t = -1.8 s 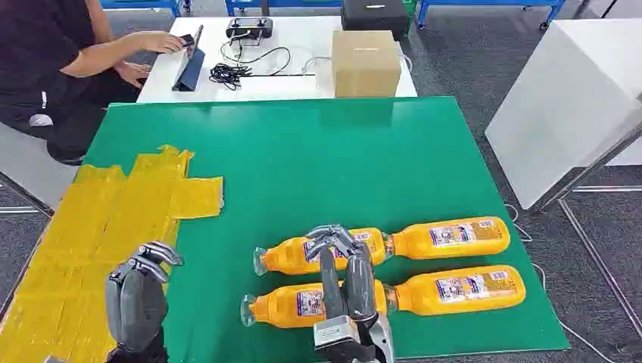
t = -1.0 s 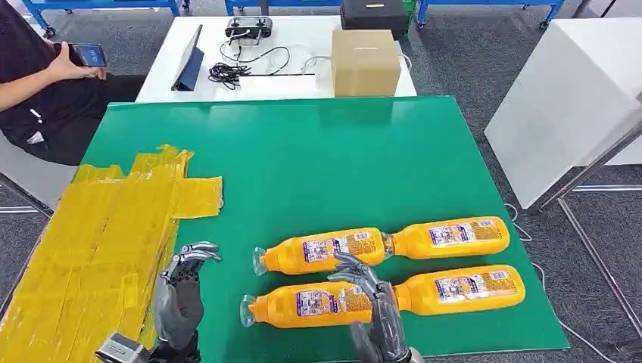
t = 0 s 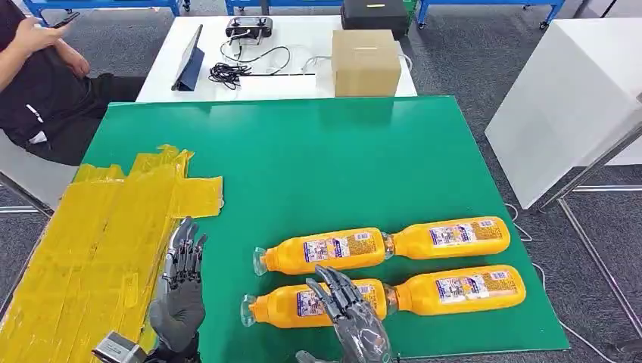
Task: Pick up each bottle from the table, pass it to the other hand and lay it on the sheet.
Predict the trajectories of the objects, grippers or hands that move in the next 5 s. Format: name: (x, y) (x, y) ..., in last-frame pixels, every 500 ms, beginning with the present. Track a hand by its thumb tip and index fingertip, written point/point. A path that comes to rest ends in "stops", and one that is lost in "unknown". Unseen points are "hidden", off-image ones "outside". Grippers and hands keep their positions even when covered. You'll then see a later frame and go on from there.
orange detergent bottle: (319, 305) (319, 305) (319, 305) (319, 305) (319, 305) (320, 305) (322, 303) (308, 294) (295, 278) (285, 254) (262, 239)
black smartphone: (62, 22) (65, 30) (68, 38) (70, 46) (65, 34) (61, 22) (58, 14) stops
left robot hand: (160, 303)/(188, 219) (157, 305)/(185, 221) (152, 307)/(183, 223) (148, 309)/(181, 226) (148, 307)/(182, 224) (148, 306)/(182, 224) (145, 304)/(179, 224) (136, 300)/(164, 224) (138, 288)/(146, 233) (169, 283)/(159, 233) (197, 287)/(180, 233)
right robot hand: (299, 356)/(307, 280) (311, 351)/(315, 278) (322, 346)/(322, 277) (334, 341)/(330, 276) (337, 343)/(329, 279) (340, 342)/(329, 282) (345, 333)/(332, 281) (332, 326)/(329, 275) (315, 316)/(323, 261) (303, 293)/(313, 239) (284, 276)/(292, 225)
person's right hand: (42, 20)/(68, 28) (52, 27)/(73, 38) (62, 33)/(78, 48) (71, 40)/(82, 58) (57, 30)/(77, 43) (46, 20)/(71, 29) (47, 14)/(66, 20) stops

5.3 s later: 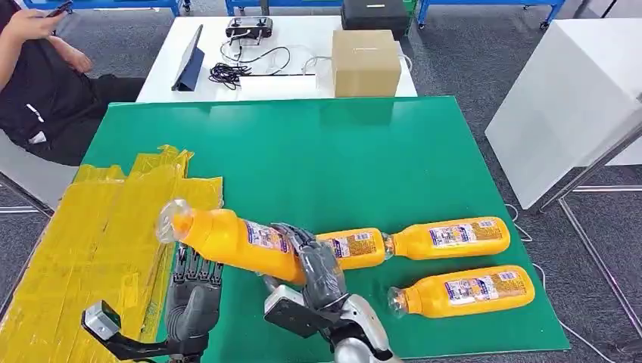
orange detergent bottle: (239, 244) (204, 263) (175, 278) (172, 281) (165, 277) (152, 264) (130, 255) (155, 255) (168, 263) (179, 244) (186, 232)
black smartphone: (56, 11) (56, 11) (55, 11) (55, 12) (59, 20) (65, 27) (73, 35) (70, 24) stops
left robot hand: (200, 291)/(182, 244) (181, 294)/(164, 237) (167, 296)/(150, 233) (167, 298)/(150, 245) (164, 292)/(141, 249) (162, 275)/(122, 239) (156, 261)/(95, 233) (191, 286)/(177, 234) (194, 292)/(191, 243) (192, 274)/(173, 221) (190, 268)/(163, 213)
right robot hand: (268, 279)/(272, 227) (244, 290)/(238, 238) (224, 299)/(209, 247) (220, 301)/(204, 248) (224, 304)/(214, 245) (236, 308)/(244, 235) (278, 299)/(295, 234) (301, 291)/(321, 226) (318, 288)/(328, 225) (330, 290)/(331, 228) (337, 285)/(334, 226)
person's right hand: (45, 12)/(65, 15) (45, 12)/(66, 15) (44, 11)/(65, 15) (44, 11)/(63, 17) (50, 16)/(68, 24) (58, 18)/(75, 34) (60, 25)/(81, 44) (55, 22)/(78, 29) stops

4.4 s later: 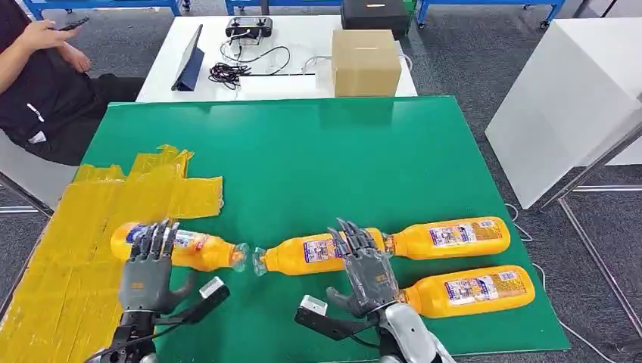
orange detergent bottle: (178, 247) (185, 234) (192, 222) (199, 210) stops
orange detergent bottle: (323, 252) (323, 252) (323, 252) (323, 252) (322, 248) (320, 244) (278, 231) (266, 224) (251, 220) (207, 256) (182, 268)
black smartphone: (69, 24) (69, 24) (69, 24) (68, 24) (70, 26) (72, 29) (69, 24) (70, 25) (72, 27) (75, 30) (115, 27)
left robot hand: (193, 275)/(175, 223) (190, 269)/(165, 215) (188, 263)/(156, 207) (186, 257)/(146, 199) (181, 256)/(153, 199) (176, 255)/(159, 199) (146, 280)/(160, 225) (187, 286)/(164, 228) (214, 285)/(174, 230) (204, 276)/(169, 214) (208, 277)/(168, 217)
right robot hand: (329, 291)/(330, 229) (336, 286)/(334, 227) (343, 281)/(337, 225) (350, 277)/(341, 223) (347, 272)/(338, 223) (344, 267)/(335, 223) (304, 264)/(310, 210) (295, 261)/(312, 199) (280, 257)/(292, 200) (254, 279)/(247, 223) (234, 290)/(220, 233)
person's right hand: (54, 22)/(77, 31) (54, 22)/(77, 31) (54, 23)/(77, 31) (54, 23)/(76, 31) (56, 25)/(79, 33) (57, 28)/(81, 35) (54, 24)/(77, 30) (56, 25)/(79, 31) (59, 26)/(82, 33) (63, 27)/(84, 41) (109, 27)/(124, 31)

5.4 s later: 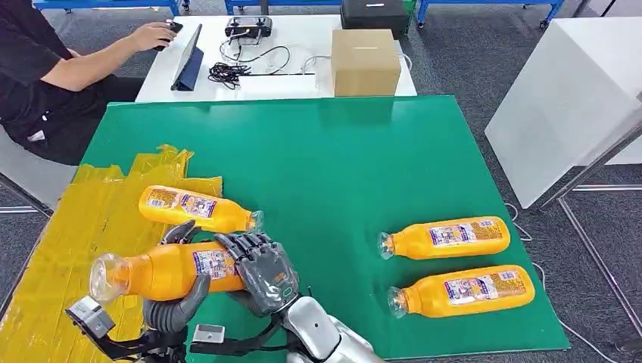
orange detergent bottle: (199, 210) (199, 210) (181, 140) (162, 70) (161, 73) (159, 76) stops
orange detergent bottle: (179, 271) (175, 272) (160, 284) (145, 297) (149, 295) (152, 294) (155, 293) (125, 239) (103, 185) (110, 129) (115, 84)
black smartphone: (167, 34) (177, 47) stops
left robot hand: (205, 276)/(173, 229) (200, 275)/(167, 239) (188, 295)/(167, 252) (177, 315)/(167, 266) (134, 318)/(129, 260) (91, 320)/(91, 254) (48, 323)/(53, 248) (49, 319)/(56, 245) (50, 316)/(59, 243) (51, 315)/(64, 239) (52, 313)/(68, 235)
right robot hand: (231, 293)/(215, 237) (227, 295)/(213, 239) (258, 305)/(264, 238) (290, 316)/(316, 237) (357, 330)/(372, 254) (424, 345)/(429, 271) (492, 359)/(485, 288) (504, 352)/(512, 282) (510, 344)/(528, 276) (493, 332)/(507, 269) (480, 323)/(490, 263)
person's right hand: (167, 25)/(177, 35) (143, 50)/(148, 44) (155, 76)/(166, 77) (167, 101)/(184, 110) (154, 148)/(161, 161) (142, 195)/(139, 213) (129, 242)/(116, 264) (104, 214)/(97, 244) (87, 183)/(87, 218) (101, 135)/(109, 167) (112, 100)/(125, 126)
person's left hand: (82, 56)/(88, 68) (100, 65)/(102, 74) (100, 66)/(103, 76) (99, 67)/(104, 77) (102, 71)/(105, 83) (105, 74)/(105, 88) (107, 77)/(105, 93) (106, 76)/(105, 92) (105, 75)/(104, 90) (101, 73)/(101, 87) (97, 72)/(98, 85)

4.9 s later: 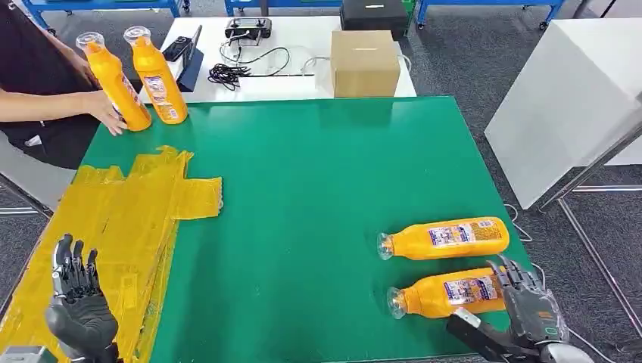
orange detergent bottle: (465, 292) (467, 294) (469, 296) (468, 290) (465, 283) (424, 297) (382, 267) (334, 233) (279, 235) (239, 248) (213, 255)
left robot hand: (52, 314)/(67, 236) (49, 312)/(69, 235) (47, 309)/(71, 234) (43, 310)/(70, 233) (45, 305)/(73, 229) (68, 304)/(101, 233) (133, 299)/(143, 235) (195, 295)/(177, 230) (212, 293)/(181, 232) (206, 290)/(174, 228) (201, 287)/(170, 218)
right robot hand: (480, 323)/(490, 263) (483, 324)/(490, 265) (487, 325)/(490, 267) (492, 318)/(490, 267) (490, 312)/(491, 269) (441, 331)/(435, 280) (393, 304)/(393, 249) (348, 272)/(351, 218) (310, 267)/(303, 216) (282, 276)/(270, 223) (261, 283)/(249, 227)
person's right hand: (112, 97)/(126, 125) (109, 109)/(117, 128) (105, 120)/(108, 131) stops

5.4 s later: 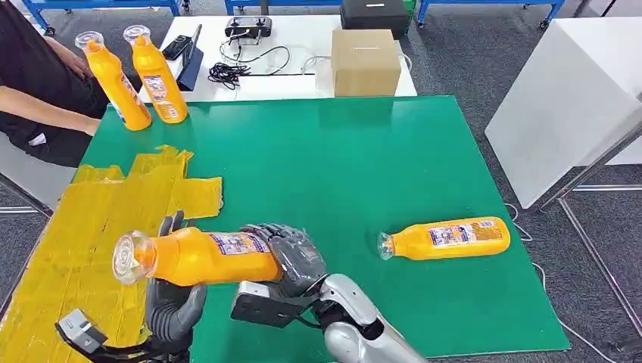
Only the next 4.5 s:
orange detergent bottle: (204, 257) (184, 271) (179, 273) (181, 272) (173, 275) (165, 283) (156, 291) (148, 300) (157, 324) (161, 302)
left robot hand: (200, 287)/(167, 218) (198, 286)/(160, 218) (192, 285)/(158, 240) (196, 284)/(156, 244) (187, 293)/(164, 247) (190, 304)/(182, 256) (200, 304)/(186, 256) (195, 301)/(172, 248) (141, 304)/(123, 238) (88, 307)/(83, 234)
right robot hand: (253, 285)/(242, 228) (239, 293)/(227, 238) (234, 294)/(222, 237) (236, 297)/(231, 230) (275, 288)/(285, 221) (307, 276)/(323, 213) (312, 273)/(328, 212) (315, 277)/(332, 217) (335, 295)/(361, 232) (369, 308)/(400, 244)
person's right hand: (103, 122)/(105, 132) (103, 122)/(105, 132) (103, 122)/(105, 132) (103, 122)/(105, 132) (103, 122)/(105, 132) (103, 122)/(105, 132) (97, 100)/(103, 110) (93, 91)/(101, 105) (114, 202)/(103, 227) (142, 256)/(121, 285)
person's left hand: (89, 68)/(87, 80) (89, 68)/(87, 80) (89, 68)/(87, 80) (89, 68)/(87, 80) (89, 68)/(87, 80) (89, 68)/(87, 80) (91, 64)/(89, 76) (94, 60)/(93, 71) (97, 61)/(99, 73) (100, 64)/(103, 75)

